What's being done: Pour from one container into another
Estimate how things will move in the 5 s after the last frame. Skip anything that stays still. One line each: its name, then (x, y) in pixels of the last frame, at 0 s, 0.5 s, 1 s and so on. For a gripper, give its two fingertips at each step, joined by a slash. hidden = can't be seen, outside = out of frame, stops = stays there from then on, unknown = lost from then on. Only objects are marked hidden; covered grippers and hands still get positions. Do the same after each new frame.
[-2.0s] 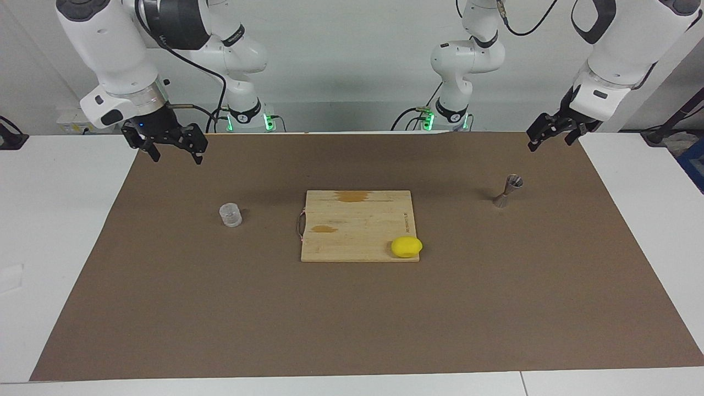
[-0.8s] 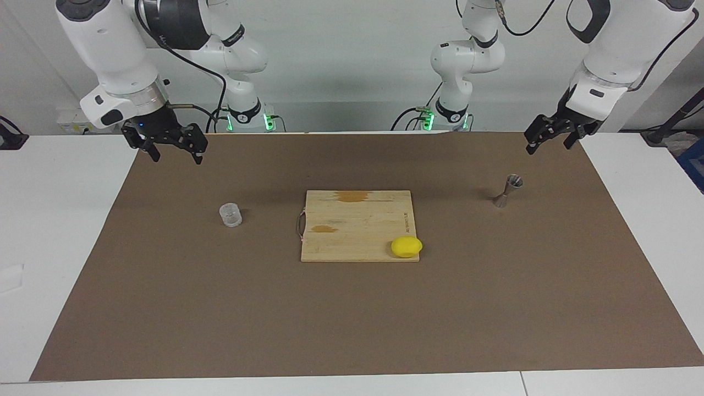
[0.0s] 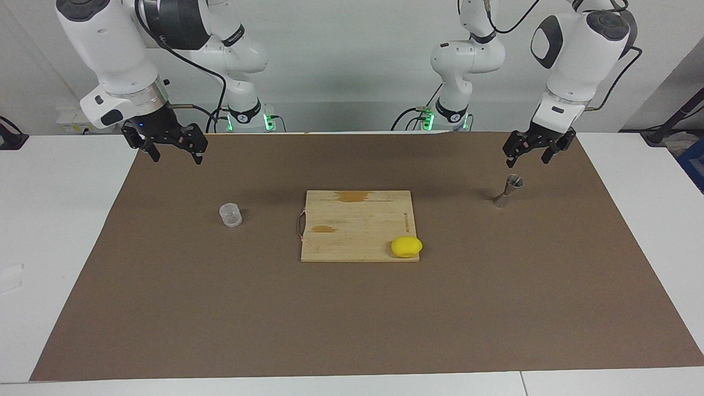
robot's left gripper: (512, 165)/(544, 161) (506, 164)/(539, 162) (502, 160)/(532, 168) (543, 168)/(567, 185) (553, 175)/(569, 201) (530, 171)/(540, 198) (513, 166)/(522, 193) (507, 170)/(515, 196) (509, 171)/(517, 195) (508, 175)/(514, 193) (508, 177)/(512, 190)

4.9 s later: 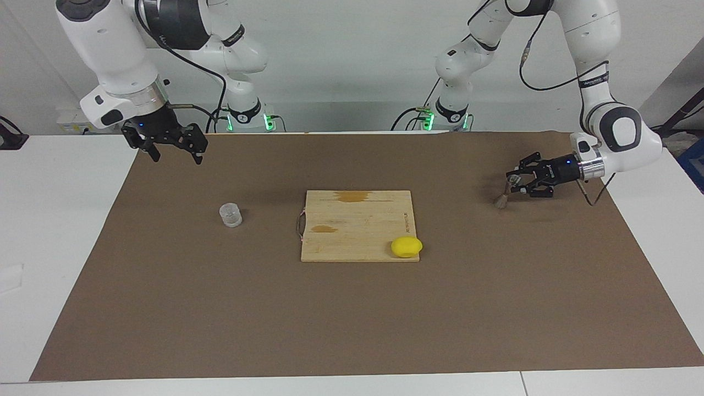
metal jigger: (507, 191) (504, 191) (478, 186) (431, 185) (372, 187) (347, 202) (339, 211) stops
robot's left gripper: (508, 177)/(512, 190) (499, 176)/(502, 190) (475, 169)/(477, 184) (410, 171)/(412, 187) (358, 180)/(363, 196) (338, 188)/(346, 202) (334, 198)/(342, 212) (332, 195)/(343, 215) (334, 191)/(348, 216) (366, 184)/(379, 207) (436, 182)/(444, 205)
robot's right gripper: (159, 158)/(198, 161) (159, 158)/(198, 161) (159, 158)/(198, 161) (159, 158)/(198, 161) (159, 158)/(198, 161) (159, 158)/(198, 161) (159, 158)/(198, 161) (158, 159)/(194, 165) (158, 162)/(181, 179) (180, 178)/(187, 202) (200, 201)/(203, 226)

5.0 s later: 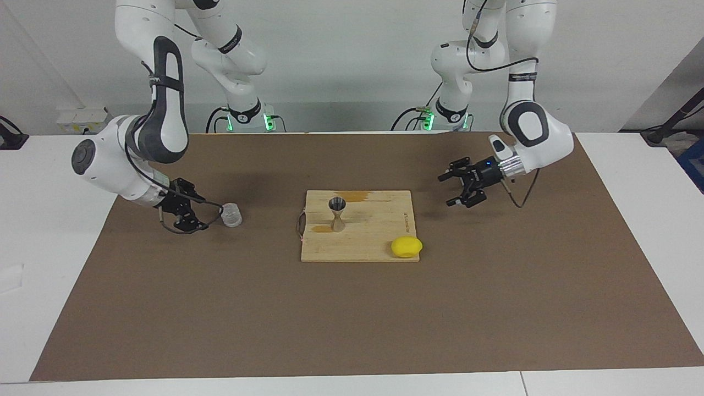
small clear plastic cup: (230, 215) (230, 215) (230, 215) (231, 213) (244, 210) (288, 204) (311, 202) (315, 202) (315, 203) (317, 205) (321, 207)
robot's left gripper: (439, 182)/(447, 204) (499, 170)/(507, 194) (534, 151)/(545, 179) (545, 138)/(568, 164) (552, 139)/(584, 158) (547, 150)/(582, 157) (548, 146)/(584, 149) (540, 143)/(575, 143) (537, 144)/(572, 143) (538, 156)/(574, 157) (529, 158)/(565, 158)
robot's right gripper: (201, 202)/(204, 226) (220, 203)/(223, 227) (228, 204)/(230, 227) (233, 209)/(234, 222) (252, 205)/(253, 218) (289, 202)/(289, 217) (309, 200)/(310, 214) (316, 196)/(321, 208) (311, 200)/(319, 211) (312, 205)/(322, 215) (315, 208)/(327, 217)

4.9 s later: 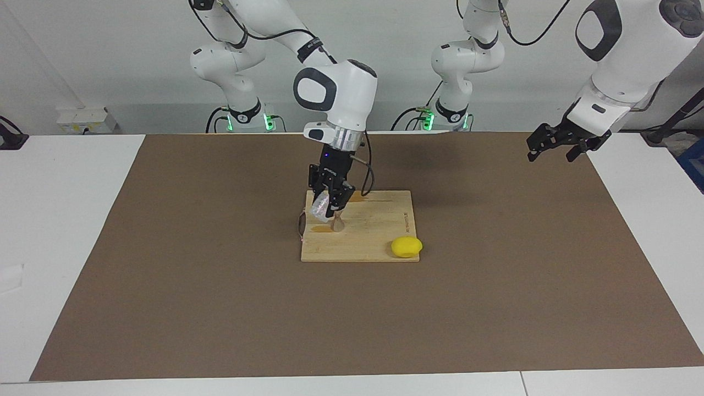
small clear plastic cup: (321, 207) (322, 208) (319, 207) (320, 206) (321, 205) (323, 206) (315, 211) (294, 217) (268, 219) (242, 221) (234, 221)
robot's left gripper: (533, 158)/(569, 158) (517, 160)/(552, 159) (520, 159)/(555, 157) (521, 149)/(556, 148) (527, 153)/(564, 152) stops
robot's right gripper: (316, 207)/(328, 216) (316, 209)/(329, 217) (312, 209)/(326, 217) (312, 208)/(326, 216) (318, 204)/(330, 213) (318, 205)/(328, 214) (317, 207)/(321, 219) (295, 216)/(293, 230) (265, 219)/(263, 234) (243, 217)/(241, 231) (236, 212)/(233, 232)

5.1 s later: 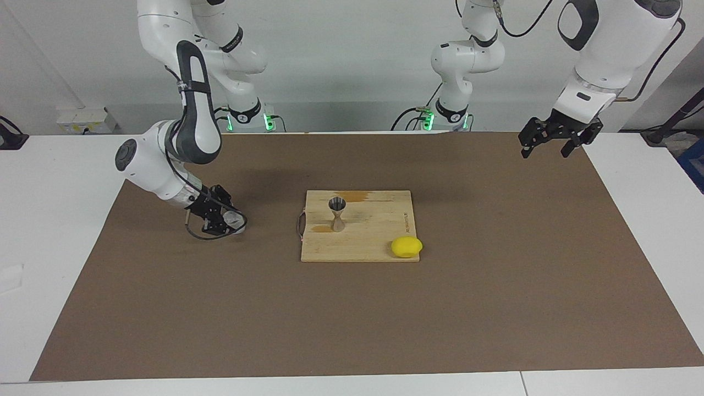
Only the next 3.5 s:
robot's right gripper: (235, 210)/(232, 233) (232, 201)/(232, 225) (209, 191)/(230, 204) (169, 178)/(203, 184) (158, 155)/(197, 160) (162, 145)/(201, 149) stops

